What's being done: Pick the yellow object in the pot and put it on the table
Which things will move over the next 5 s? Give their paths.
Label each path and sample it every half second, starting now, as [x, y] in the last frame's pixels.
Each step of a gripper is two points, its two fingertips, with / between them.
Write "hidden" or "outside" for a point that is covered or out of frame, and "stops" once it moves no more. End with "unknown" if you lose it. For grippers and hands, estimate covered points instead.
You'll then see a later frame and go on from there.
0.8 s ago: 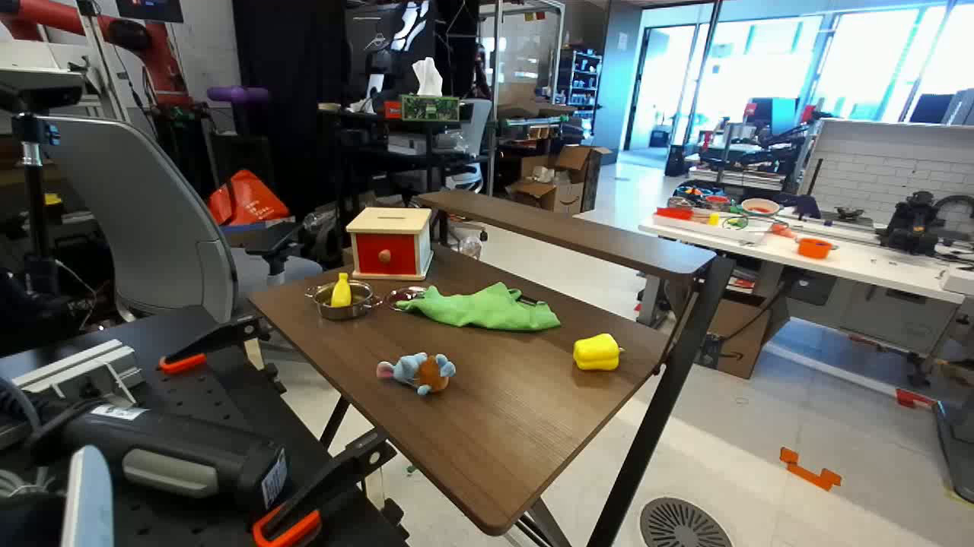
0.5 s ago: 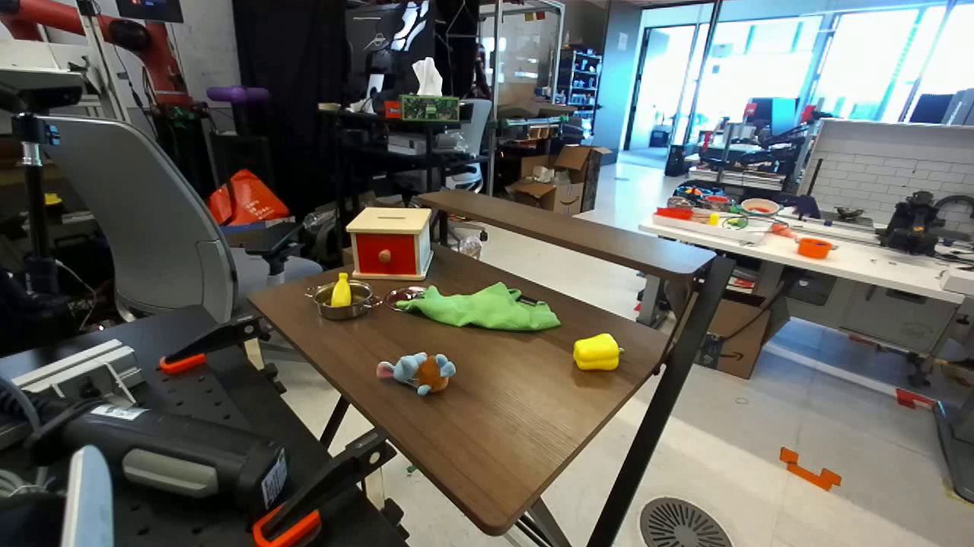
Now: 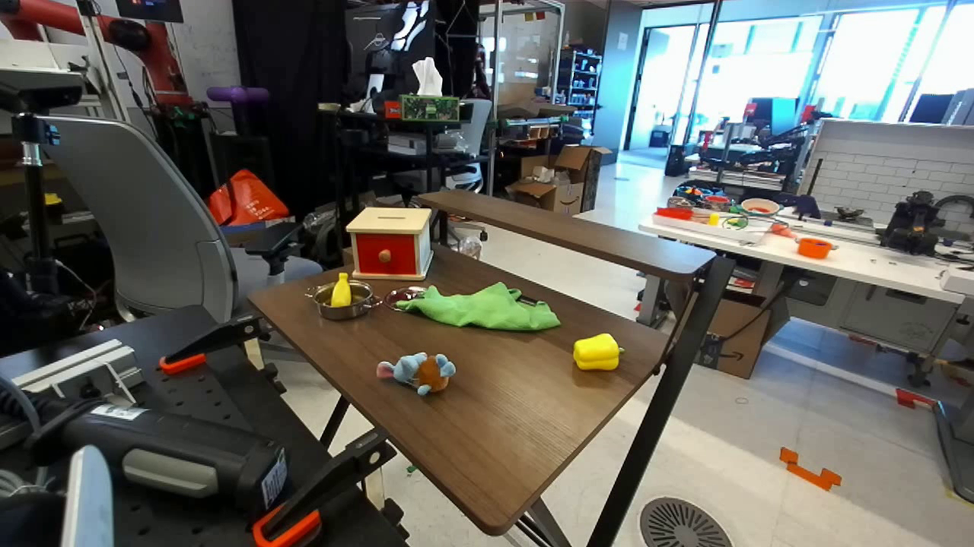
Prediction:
gripper: outside outside outside outside outside outside [299, 112]/[260, 130] [331, 195]/[293, 200] [341, 229]/[302, 226] [348, 254]/[309, 252] [351, 271]/[313, 270]

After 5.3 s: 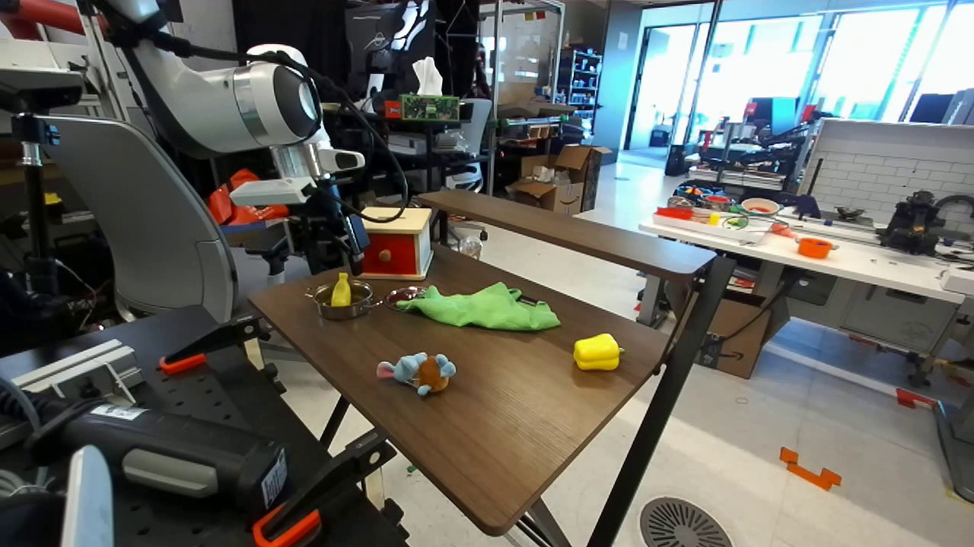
yellow toy banana: [341, 293] [341, 293] [341, 293] [348, 295] [356, 278] [392, 238] [449, 270] [467, 328] [477, 363] [492, 378] [501, 386]
gripper: [358, 272]/[320, 272] [366, 272]/[329, 271] [363, 278]/[342, 277] [365, 278]/[358, 278] [376, 260]/[369, 260] [410, 206]/[404, 205] [486, 246]/[480, 245] [506, 309]/[501, 307] [511, 350]/[508, 346] [532, 361]/[528, 357] [539, 367]/[528, 355]

